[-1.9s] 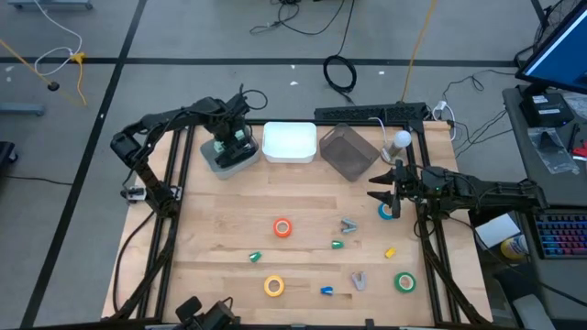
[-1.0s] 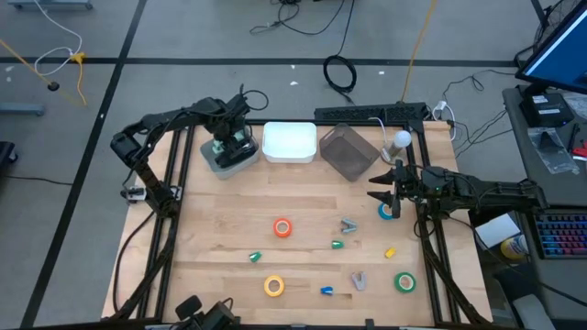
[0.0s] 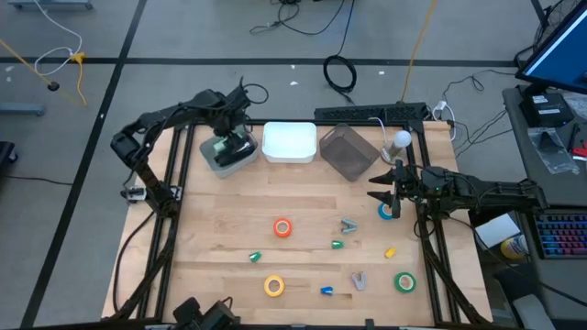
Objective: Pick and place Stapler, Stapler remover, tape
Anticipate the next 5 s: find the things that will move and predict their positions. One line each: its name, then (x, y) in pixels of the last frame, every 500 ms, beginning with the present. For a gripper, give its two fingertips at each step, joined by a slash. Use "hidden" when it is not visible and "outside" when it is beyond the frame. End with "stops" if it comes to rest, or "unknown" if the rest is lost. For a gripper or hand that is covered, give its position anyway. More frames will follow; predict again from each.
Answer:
robot's left gripper: (222, 134)/(230, 144) (242, 158)/(248, 169) (266, 187)/(270, 200) (271, 212)/(278, 225) (256, 235)/(266, 246) (252, 244)/(261, 256) (251, 245)/(260, 256) (248, 252)/(257, 263) (251, 252)/(256, 259) stops

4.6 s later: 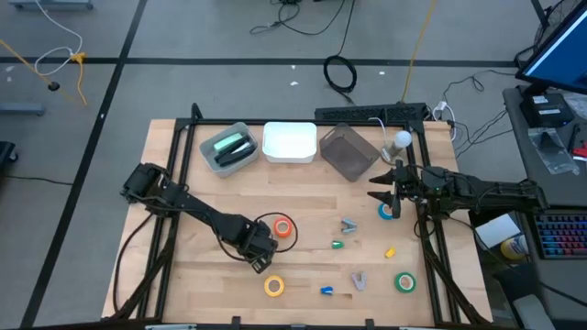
robot's left gripper: (253, 251)/(256, 255) (253, 251)/(257, 255) (257, 245)/(260, 249) (250, 225)/(254, 229) (237, 184)/(242, 186) (220, 154)/(226, 155) (210, 154)/(215, 155) (204, 151)/(210, 152) stops

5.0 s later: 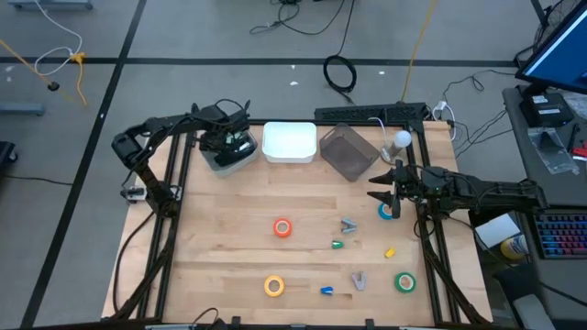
robot's left gripper: (206, 151)/(210, 152) (203, 152)/(208, 154) (200, 152)/(210, 154) (205, 149)/(216, 152) (249, 164)/(257, 170) (278, 189)/(283, 198) (279, 198)/(283, 208) (276, 195)/(280, 205) (258, 201)/(260, 210) (242, 201)/(242, 210) (241, 203)/(240, 212)
robot's right gripper: (367, 192)/(369, 181) (367, 192)/(369, 181) (367, 192)/(369, 181) (367, 192)/(369, 181) (367, 192)/(369, 181) (367, 192)/(369, 181) (367, 188)/(368, 178) (357, 211)/(353, 199) (347, 239)/(343, 226) (340, 254)/(337, 241) (341, 253)/(340, 241)

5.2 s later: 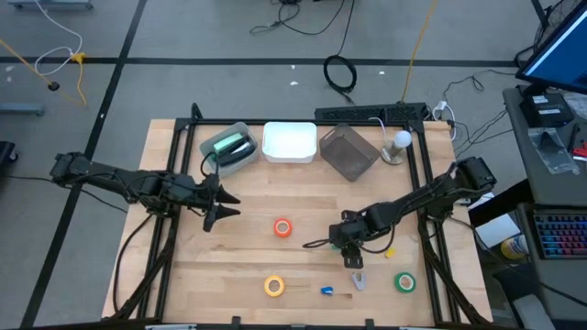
green staple remover: (338, 245) hidden hidden hidden hidden (308, 226) (294, 208) (290, 204) stops
robot's left gripper: (241, 203)/(240, 212) (241, 203)/(241, 212) (241, 203)/(241, 212) (241, 201)/(241, 210) (242, 197)/(243, 204) (249, 195)/(248, 204) (268, 200)/(268, 210) (285, 197)/(286, 208) (287, 195)/(288, 207) (292, 194)/(292, 206) (293, 195)/(293, 207)
robot's right gripper: (341, 253)/(341, 241) (341, 252)/(340, 240) (340, 249)/(340, 243) (340, 247)/(340, 245) (334, 245)/(334, 243) (307, 227)/(307, 225) (293, 209)/(294, 207) (292, 207)/(292, 205) stops

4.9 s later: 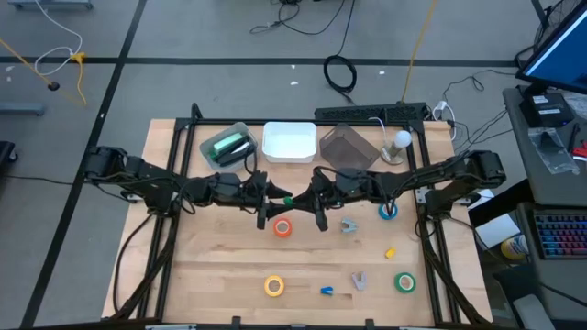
green staple remover: (289, 201) (289, 201) (289, 200) (289, 199) (288, 197) (286, 195) (274, 186) hidden hidden hidden hidden
robot's left gripper: (293, 195)/(293, 207) (293, 194)/(293, 206) (293, 197)/(293, 204) (293, 199)/(293, 203) (293, 199)/(293, 202) (293, 196)/(293, 199) (273, 182)/(274, 185) (248, 166)/(250, 168) (227, 152)/(230, 154) (212, 146)/(215, 148) (210, 149)/(213, 150)
robot's right gripper: (291, 205)/(291, 202) (291, 206)/(291, 203) (291, 206)/(291, 203) (291, 207)/(291, 203) (294, 212)/(295, 203) (308, 222)/(309, 212) (312, 216)/(313, 207) (334, 200)/(335, 191) (349, 198)/(350, 189) (357, 199)/(357, 191) (358, 199)/(357, 190)

